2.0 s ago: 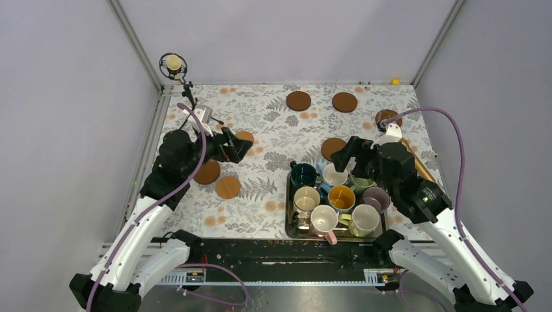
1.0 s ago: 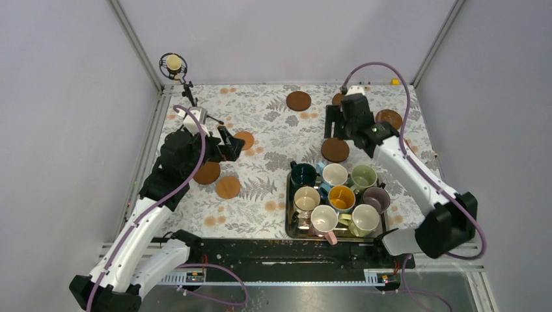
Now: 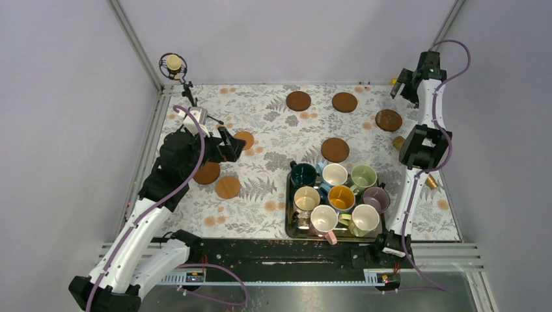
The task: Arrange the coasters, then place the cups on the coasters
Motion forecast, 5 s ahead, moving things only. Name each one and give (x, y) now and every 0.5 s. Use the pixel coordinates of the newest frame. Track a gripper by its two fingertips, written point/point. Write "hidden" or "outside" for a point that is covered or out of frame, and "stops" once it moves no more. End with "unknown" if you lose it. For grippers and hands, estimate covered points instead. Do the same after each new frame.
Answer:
glossy dark brown wooden coaster: (388, 120) (388, 120) (388, 120) (388, 120) (388, 119) (386, 118) (386, 118) (386, 118) (385, 118) (381, 121) (377, 123)
robot's right gripper: (394, 97)/(414, 106) (390, 109)/(406, 120) (390, 108)/(402, 122) (392, 108)/(403, 123) (396, 114)/(405, 127) (392, 107)/(400, 118) (389, 106)/(395, 115) (396, 107)/(408, 112) (398, 105)/(406, 101) (399, 111)/(405, 107) (386, 116)/(391, 111)

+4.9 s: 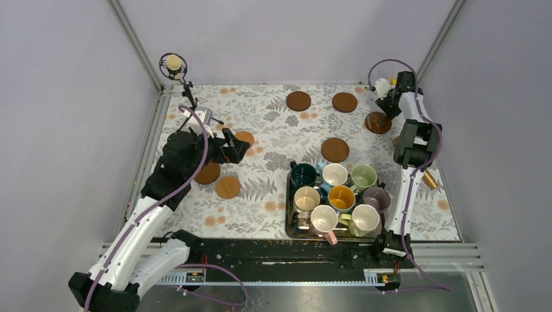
glossy dark brown wooden coaster: (378, 122) (371, 127) (361, 128) stops
robot's right gripper: (388, 116)/(394, 111) (384, 123)/(390, 117) (378, 128)/(385, 124) (369, 119)/(375, 115) (365, 108)/(373, 107) (345, 108)/(350, 112) (357, 108)/(361, 113) (368, 114)/(372, 120) (369, 117)/(373, 124) (368, 112)/(372, 118) (359, 108)/(365, 113)

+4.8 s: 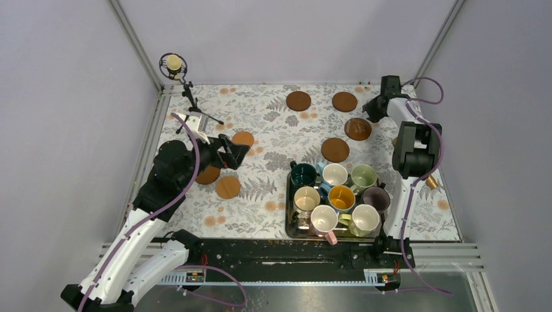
glossy dark brown wooden coaster: (358, 129) (358, 129) (358, 129) (358, 129) (358, 129) (358, 129) (357, 129) (352, 129) (337, 125) (332, 124) (332, 124)
robot's right gripper: (364, 111)/(368, 117) (362, 100)/(370, 101) (373, 125)/(379, 119) (376, 129)/(379, 122) (378, 127)/(379, 120) (376, 127)/(375, 120) (372, 127)/(371, 120) (368, 131)/(366, 124) (349, 127)/(346, 120) (347, 125)/(346, 118) (340, 83)/(349, 80)

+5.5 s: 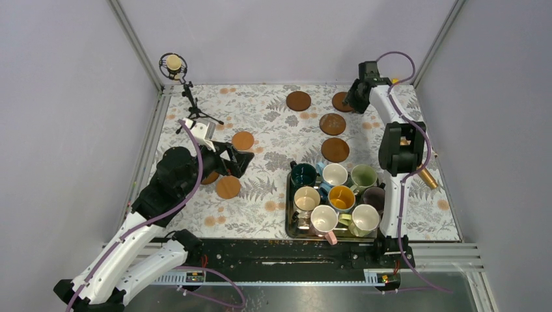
glossy dark brown wooden coaster: (332, 124) (332, 124) (329, 125) (319, 126) (300, 129) (286, 132) stops
robot's right gripper: (345, 106)/(354, 111) (345, 116)/(351, 122) (340, 116)/(345, 121) (329, 118)/(334, 123) (310, 122)/(315, 127) (291, 125)/(296, 128) (291, 121)/(300, 125) (336, 131)/(349, 140) (341, 133)/(354, 144) (340, 136)/(352, 147) (336, 133)/(346, 143)

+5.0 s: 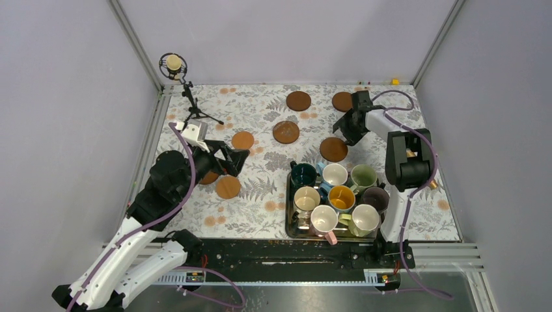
brown wooden coaster: (333, 149) (333, 149) (333, 149) (325, 148) (309, 148) (300, 151) (298, 152) (292, 152) (273, 154) (262, 155) (260, 155)
robot's right gripper: (334, 132)/(344, 143) (326, 128)/(338, 139) (343, 137)/(353, 151) (334, 134)/(342, 148) (317, 130)/(324, 143) (300, 127)/(308, 138) (307, 134)/(320, 142) (300, 143)/(311, 151) (277, 143)/(287, 151) (267, 146)/(277, 152) (287, 117)/(301, 126)

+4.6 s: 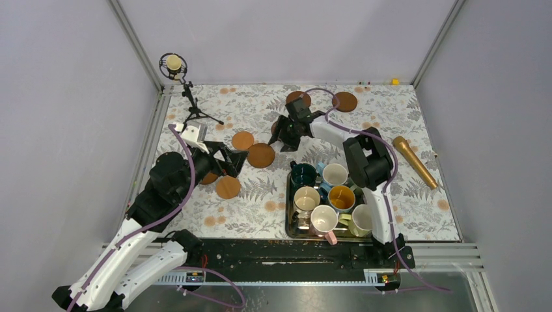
glossy dark brown wooden coaster: (284, 130) (284, 130) (283, 131) (282, 132) (276, 134) (270, 135) (262, 134) stops
robot's left gripper: (224, 143)/(248, 151) (224, 143)/(248, 150) (223, 142)/(248, 149) (223, 142)/(248, 149) (223, 142)/(248, 149) (214, 146)/(240, 146) (197, 155)/(220, 144) (196, 176)/(213, 161) (200, 180)/(202, 176) (203, 183)/(205, 175) (203, 188)/(204, 177)
robot's right gripper: (270, 143)/(282, 149) (292, 110)/(306, 119) (289, 113)/(302, 121) (284, 117)/(296, 124) (277, 123)/(290, 128) (272, 129)/(284, 133) (261, 138)/(273, 140) (259, 139)/(272, 142) (261, 129)/(274, 132) (265, 133)/(278, 135) (265, 131)/(278, 134)

